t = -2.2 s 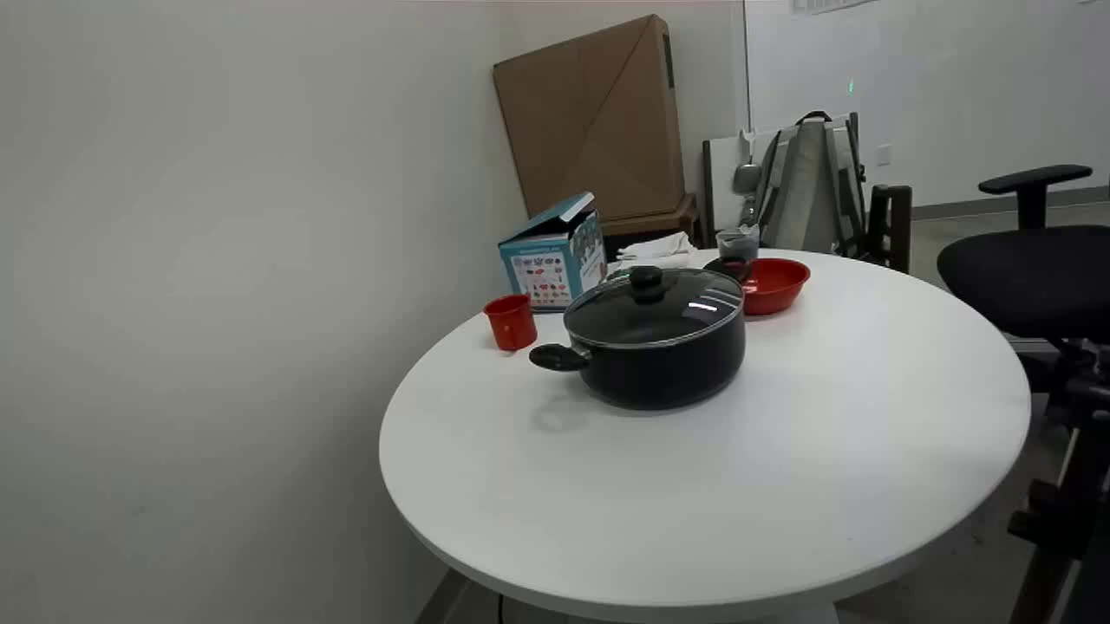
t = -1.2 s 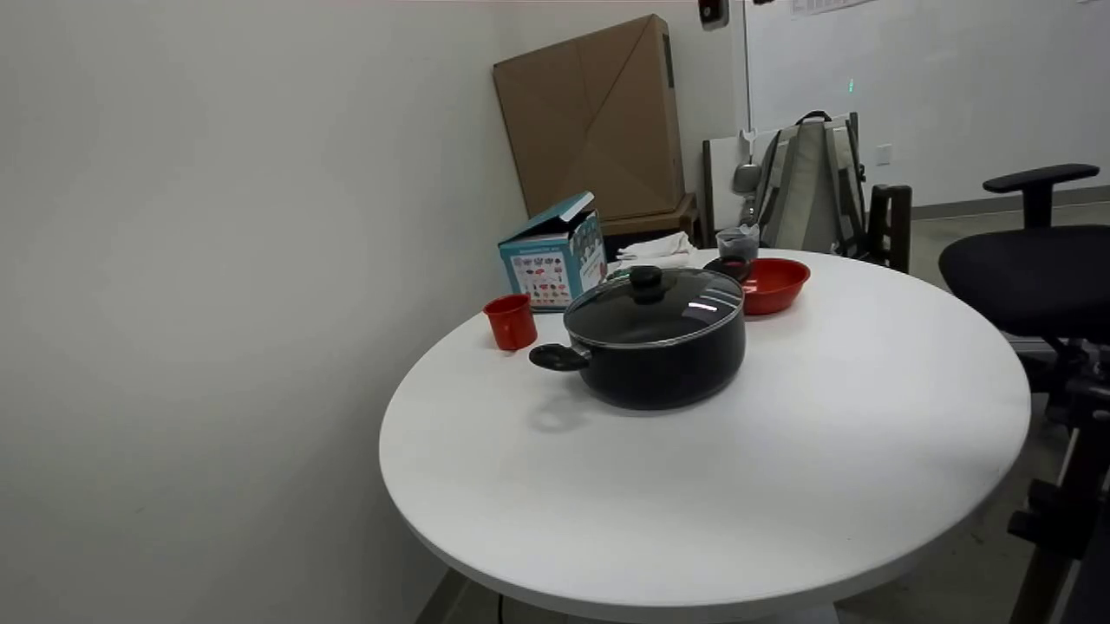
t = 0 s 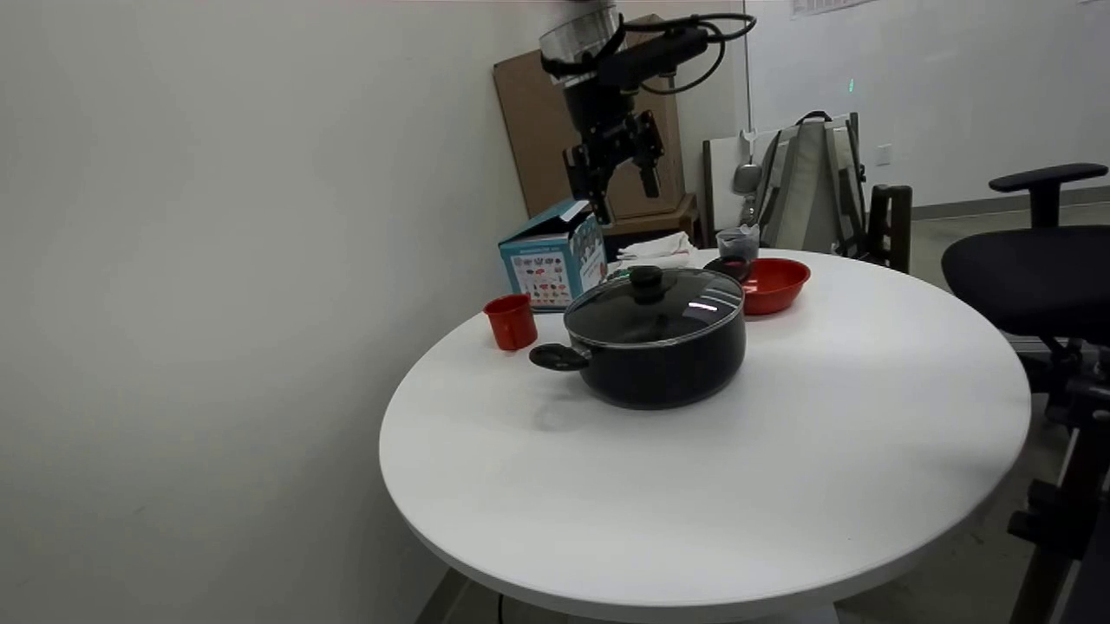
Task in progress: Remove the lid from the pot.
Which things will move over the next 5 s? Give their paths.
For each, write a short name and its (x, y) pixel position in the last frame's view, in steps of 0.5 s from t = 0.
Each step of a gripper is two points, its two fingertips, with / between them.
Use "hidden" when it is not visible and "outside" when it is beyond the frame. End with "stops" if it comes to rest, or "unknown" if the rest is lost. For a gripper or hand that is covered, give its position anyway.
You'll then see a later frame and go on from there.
glass lid with black knob: (654, 305) (654, 305) (654, 305) (654, 305) (654, 305) (654, 305) (651, 300) (648, 273) (705, 209) (761, 146) (832, 114)
gripper: (653, 196)/(612, 225) (656, 226)/(618, 256) (672, 232)/(635, 263) (679, 247)/(644, 280) (680, 261)/(645, 295) (670, 262)/(636, 295) (660, 272)/(640, 291) (631, 230)/(611, 243) (596, 104)/(573, 112) (690, 65)/(669, 73) (841, 70)/(822, 83)

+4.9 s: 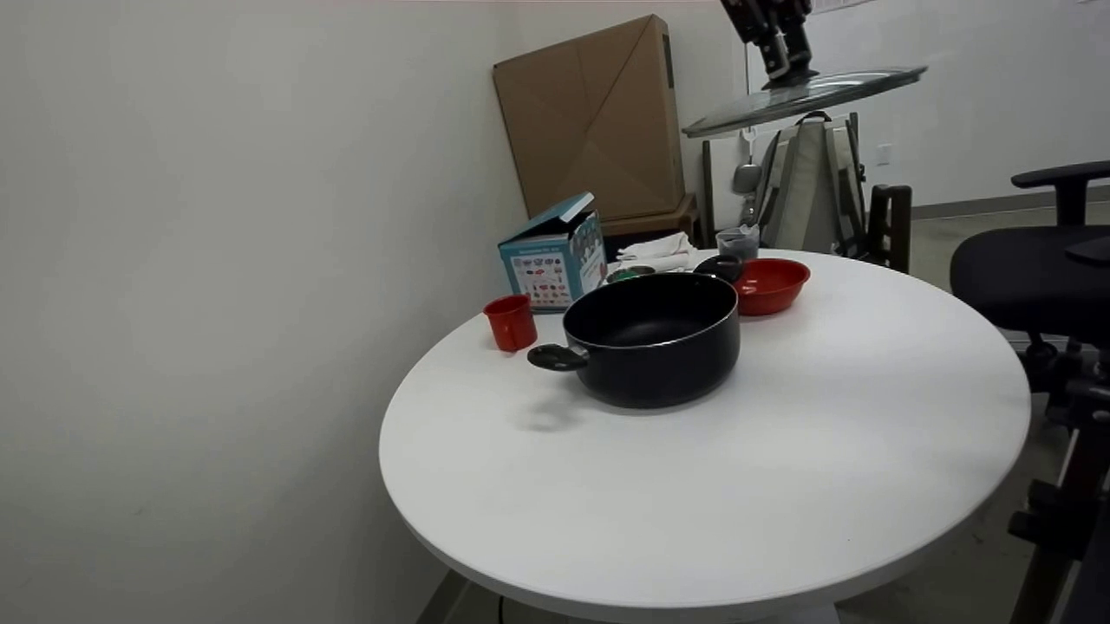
glass lid with black knob: (803, 99) (912, 155) (952, 225) (934, 279) (880, 314) (858, 330) (897, 347) (908, 354) stops
gripper: (806, 63)/(786, 74) (915, 107)/(898, 123) (932, 179)/(921, 199) (914, 235)/(904, 256) (864, 273)/(854, 293) (841, 290)/(830, 310) (891, 304)/(882, 325) (897, 314)/(890, 336) (902, 313)/(894, 341) (885, 277)/(862, 314) (841, 193)/(809, 224)

